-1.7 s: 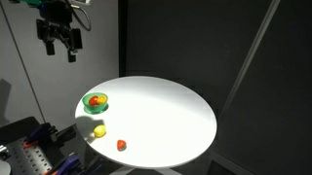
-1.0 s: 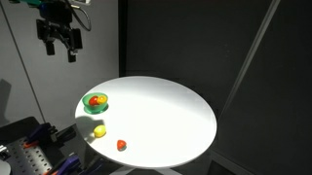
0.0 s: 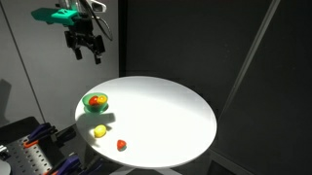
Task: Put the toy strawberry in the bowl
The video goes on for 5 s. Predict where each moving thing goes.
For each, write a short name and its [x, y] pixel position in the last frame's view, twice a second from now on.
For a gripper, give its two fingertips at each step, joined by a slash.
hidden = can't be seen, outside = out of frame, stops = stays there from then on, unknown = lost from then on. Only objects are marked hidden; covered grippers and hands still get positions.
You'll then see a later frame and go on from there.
gripper: [98, 65]/[81, 60] [107, 75]/[91, 71] [113, 89]/[98, 84] [117, 105]/[102, 99] [119, 117]/[106, 109] [120, 119]/[107, 111] [122, 119]/[109, 111] [130, 120]/[117, 112] [133, 125]/[120, 117] [130, 134]/[119, 126] [130, 142]/[118, 133]

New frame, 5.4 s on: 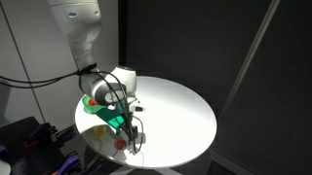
red toy strawberry: [121, 145] [121, 145] [121, 145] [122, 145] [123, 147] [125, 144] [128, 133] [126, 121] [121, 109] [116, 100] [111, 98]
gripper: [130, 144]/[119, 135] [130, 147]/[118, 138] [128, 150]/[117, 140] [129, 150]/[118, 141] [127, 151]/[121, 146] [129, 149]/[123, 145] [133, 138]/[127, 134] [132, 120]/[125, 117] [126, 109]/[120, 106] [118, 102]/[112, 99] [113, 98]/[106, 96]

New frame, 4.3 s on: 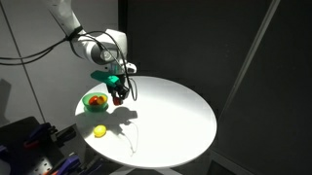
red toy strawberry: [117, 101] [113, 99] [108, 96] [102, 94] [97, 91] [97, 91] [95, 91] [93, 90] [91, 90] [90, 94] [88, 96]
gripper: [121, 104]/[115, 101] [114, 99]/[108, 97] [111, 96]/[104, 94] [107, 95]/[100, 94] [102, 94]/[95, 93] [101, 94]/[94, 93] [101, 94]/[94, 93] [100, 93]/[92, 92] [96, 92]/[88, 91] [94, 96]/[87, 95] [93, 97]/[85, 96]

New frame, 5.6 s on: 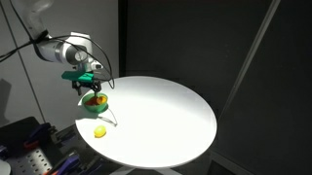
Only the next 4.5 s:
gripper: [96, 97]/[81, 96] [95, 98]/[80, 96] [95, 96]/[82, 93] [95, 96]/[84, 92] [97, 92]/[86, 88] [95, 83]/[84, 78] [90, 77]/[78, 72] [85, 73]/[73, 68] stops

